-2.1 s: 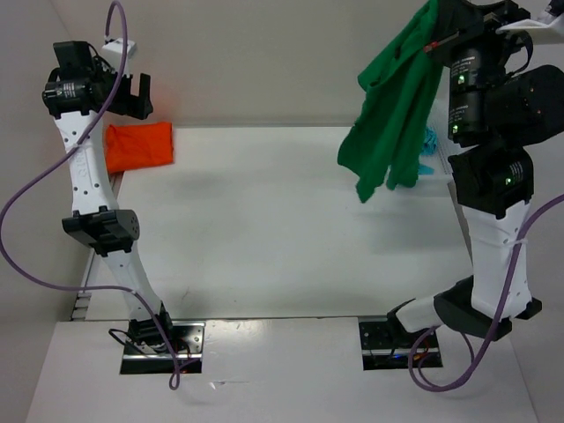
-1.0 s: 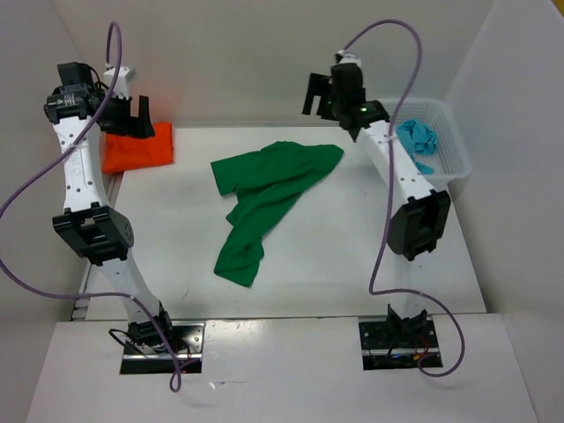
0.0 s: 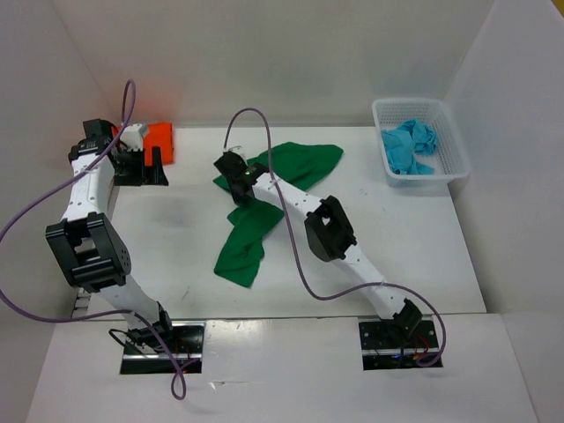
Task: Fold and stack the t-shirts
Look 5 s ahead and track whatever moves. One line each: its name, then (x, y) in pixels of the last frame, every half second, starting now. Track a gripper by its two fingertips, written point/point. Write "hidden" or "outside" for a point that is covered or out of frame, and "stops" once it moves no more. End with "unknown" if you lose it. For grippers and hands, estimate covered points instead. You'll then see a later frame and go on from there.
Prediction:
green t-shirt: (267, 197) (301, 237) (303, 237) (304, 236) (315, 226) (318, 225) (308, 220) (289, 214) (272, 209) stops
robot's left gripper: (142, 183)/(167, 183) (141, 182)/(167, 183) (142, 183)/(167, 184) (153, 185)/(177, 189) (284, 236)/(288, 262) (287, 276)/(290, 301) (278, 266)/(278, 266) (205, 138)/(205, 138) (180, 234)/(190, 253) (194, 224)/(206, 239) (199, 236)/(204, 242)
robot's right gripper: (243, 198)/(243, 198) (267, 242)/(293, 231) (256, 267)/(277, 255) (268, 239)/(268, 239) (366, 180)/(366, 180) (382, 185)/(382, 185) (388, 179)/(388, 179) (387, 115)/(387, 115) (358, 206)/(358, 206) stops

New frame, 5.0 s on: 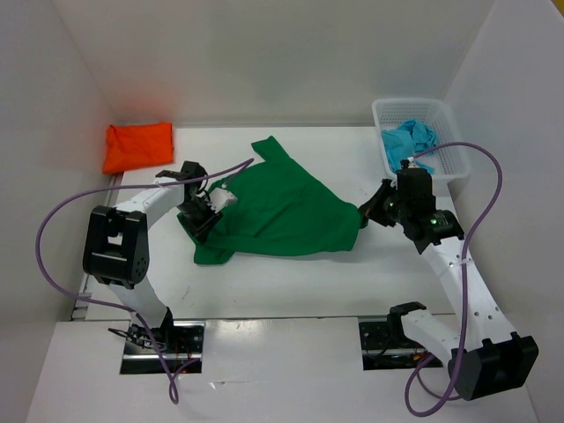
green t-shirt: (269, 211) (270, 211) (270, 211) (261, 125) (273, 148) (276, 157) (275, 148) (276, 146) (280, 172) (275, 204) (274, 199)
robot's left gripper: (199, 236)/(204, 242) (194, 236)/(201, 244) (198, 244)/(198, 244) (155, 82)/(155, 82) (160, 154)/(160, 154) (140, 156)/(140, 156) (160, 165)/(160, 165) (138, 91)/(138, 91) (173, 216)/(173, 216) (169, 233)/(169, 233) (168, 236)/(168, 236)
robot's right gripper: (360, 208)/(360, 208) (361, 209)/(361, 209) (361, 207)/(361, 207) (388, 59)/(388, 59) (384, 144)/(384, 144) (394, 159)/(394, 159) (361, 151)/(361, 151) (406, 66)/(406, 66) (363, 222)/(363, 222) (353, 226)/(353, 226) (336, 186)/(336, 186)

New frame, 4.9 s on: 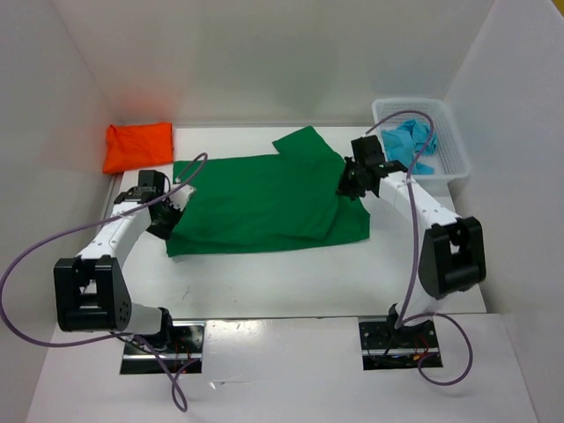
green t-shirt: (275, 200) (273, 196) (270, 194) (269, 194) (268, 197) (267, 208) (265, 219) stops
robot's left gripper: (168, 237)/(168, 237) (165, 228)/(165, 228) (158, 212)/(167, 216) (147, 223)/(173, 227) (173, 234)/(173, 234) (161, 240)/(161, 240) (143, 202)/(168, 218) (289, 230)/(289, 258) (308, 246)/(308, 260) (304, 249)/(304, 260) (300, 248)/(300, 248)
robot's right gripper: (338, 192)/(338, 192) (335, 184)/(335, 184) (321, 171)/(345, 177) (340, 207)/(365, 219) (348, 227)/(350, 228) (352, 232)/(353, 233) (348, 245)/(369, 265) (346, 248)/(366, 271) stops

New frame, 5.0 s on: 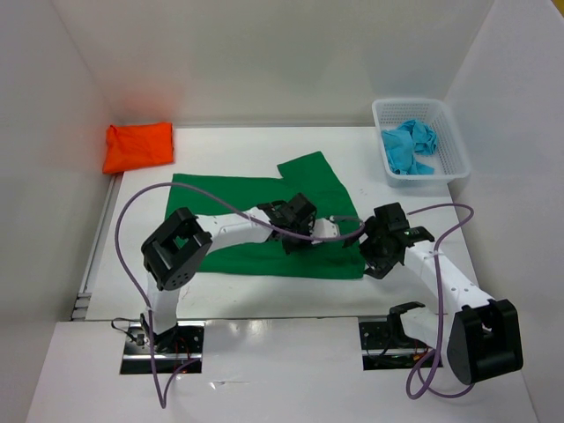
green t-shirt: (264, 223) (264, 223) (264, 223) (264, 223) (264, 223) (264, 224) (262, 230) (259, 241) stops
robot's left gripper: (300, 248)/(300, 248) (277, 221)/(289, 238) (185, 159)/(209, 168) (173, 181)/(196, 184) (162, 175)/(185, 176) (181, 176)/(181, 176) (170, 182)/(170, 182) (166, 219)/(166, 219) (163, 220)/(163, 220) (147, 210)/(167, 221) (151, 204)/(171, 213)
robot's right gripper: (345, 247)/(363, 270) (342, 243)/(363, 264) (304, 156)/(329, 164) (314, 146)/(337, 152) (310, 156)/(319, 158) (311, 163)/(311, 163) (321, 185)/(321, 185) (329, 241)/(329, 241) (322, 252)/(329, 253) (328, 247)/(352, 264) (339, 259)/(359, 280)

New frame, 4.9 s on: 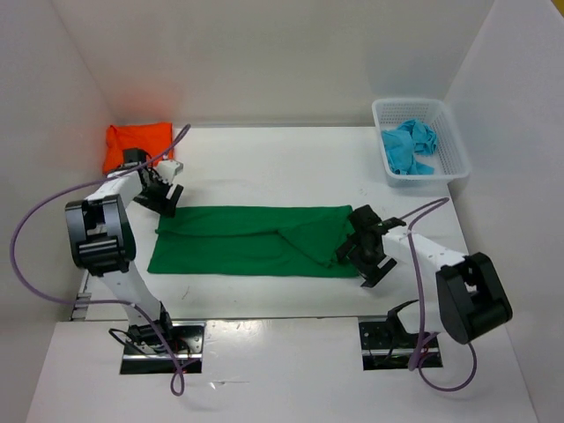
green t-shirt: (256, 241) (250, 239) (244, 218) (240, 209) (240, 210) (243, 214) (243, 214) (243, 214) (243, 214) (244, 214) (250, 216)
robot's left gripper: (154, 205)/(173, 214) (142, 209)/(163, 217) (127, 219)/(152, 225) (159, 229)/(179, 237) (185, 244)/(189, 248) (165, 249)/(181, 262) (139, 225)/(165, 237) (133, 224)/(161, 237) (134, 228)/(161, 243) (139, 225)/(166, 241) (146, 217)/(169, 240)
robot's right gripper: (341, 262)/(361, 283) (340, 256)/(340, 256) (310, 161)/(323, 167) (305, 158)/(322, 163) (296, 142)/(301, 144) (315, 117)/(342, 124) (272, 266)/(300, 269) (236, 295)/(253, 299) (234, 290)/(251, 297) (237, 281)/(251, 288) (275, 293)/(275, 293)

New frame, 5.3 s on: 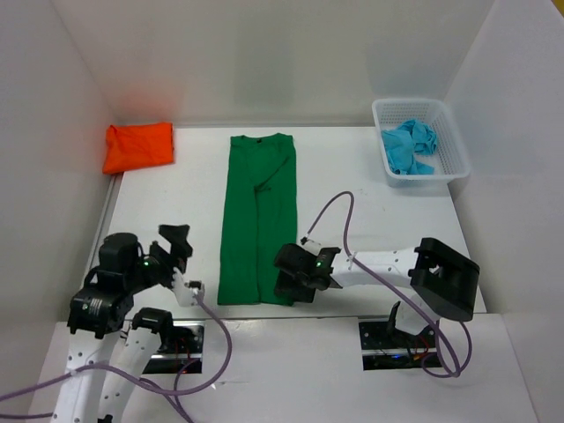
green t-shirt: (259, 220) (259, 220) (259, 220) (259, 220) (259, 211) (259, 199) (261, 189) (261, 185) stops
robot's left gripper: (191, 227)/(186, 255) (238, 297)/(217, 306) (234, 294)/(216, 300) (231, 297)/(219, 301) (231, 298)/(231, 298) (235, 238)/(235, 238) (237, 202)/(237, 202) (240, 188)/(240, 188) (231, 167)/(234, 189) (178, 155)/(190, 180) (227, 222)/(217, 246)
robot's right gripper: (277, 292)/(294, 298) (285, 299)/(304, 303) (286, 301)/(306, 303) (283, 302)/(302, 305) (292, 299)/(292, 299) (285, 258)/(285, 258) (288, 199)/(288, 199) (287, 185)/(287, 185) (289, 174)/(301, 175) (254, 199)/(254, 199) (297, 207)/(316, 209)

